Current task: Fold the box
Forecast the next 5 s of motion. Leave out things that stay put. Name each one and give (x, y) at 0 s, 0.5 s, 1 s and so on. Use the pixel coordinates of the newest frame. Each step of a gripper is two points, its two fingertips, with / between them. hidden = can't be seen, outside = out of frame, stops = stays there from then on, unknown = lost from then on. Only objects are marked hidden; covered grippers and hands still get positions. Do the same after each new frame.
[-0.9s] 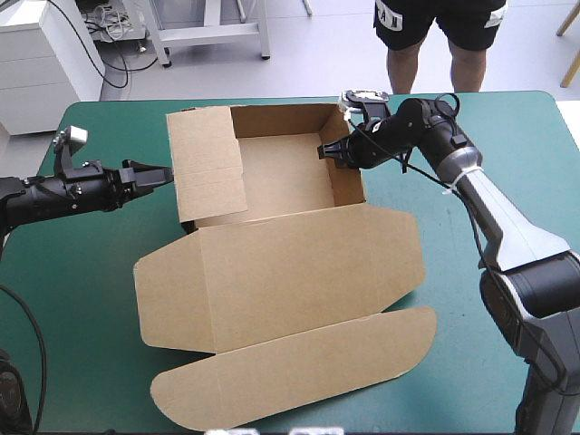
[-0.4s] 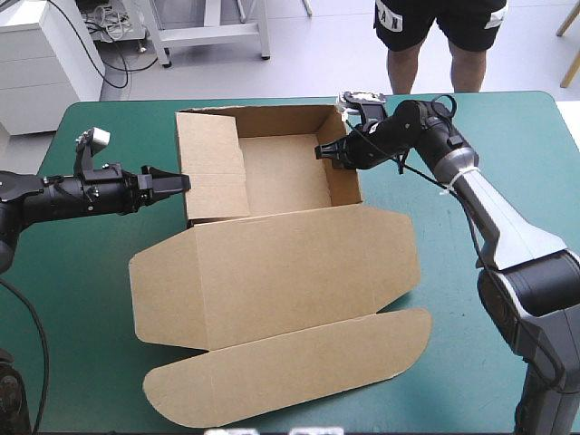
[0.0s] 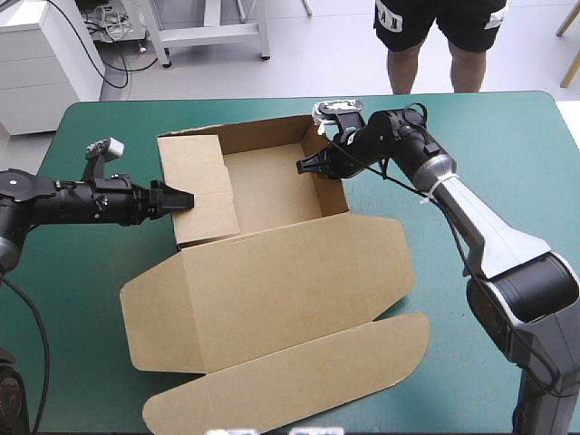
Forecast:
brown cardboard box: (270, 279) (267, 289) (266, 292) (266, 291) (291, 288) (310, 299) (309, 303) stops
left gripper: (193, 198)/(193, 204) (189, 217)/(189, 223) (175, 223)/(171, 227) (179, 216)/(172, 219) (210, 207)/(201, 209) (238, 215)/(229, 217) (246, 222)/(230, 222) (266, 224)/(224, 223) (271, 179)/(226, 180) (220, 141)/(185, 134) (158, 133)/(111, 132)
right gripper: (321, 176)/(328, 176) (314, 184)/(321, 184) (314, 187)/(321, 186) (323, 191)/(331, 190) (354, 195)/(362, 194) (378, 212)/(385, 211) (375, 217)/(387, 215) (368, 209)/(398, 204) (372, 182)/(403, 179) (383, 167)/(415, 163) (378, 172)/(410, 169)

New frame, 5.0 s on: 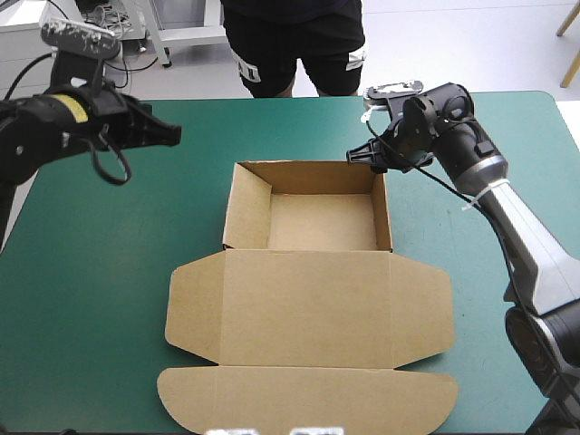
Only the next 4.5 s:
brown cardboard box: (308, 304) (308, 304) (308, 304) (310, 304) (390, 271) (465, 256) (512, 261) stops
left gripper: (152, 132)/(104, 132) (143, 268)/(114, 250) (140, 363)/(121, 335) (140, 397)/(124, 363) stops
right gripper: (377, 172)/(410, 169) (369, 188)/(402, 183) (369, 208)/(399, 203) (375, 218)/(390, 216) (466, 190)/(475, 189) outside outside outside outside (499, 369)/(556, 372)

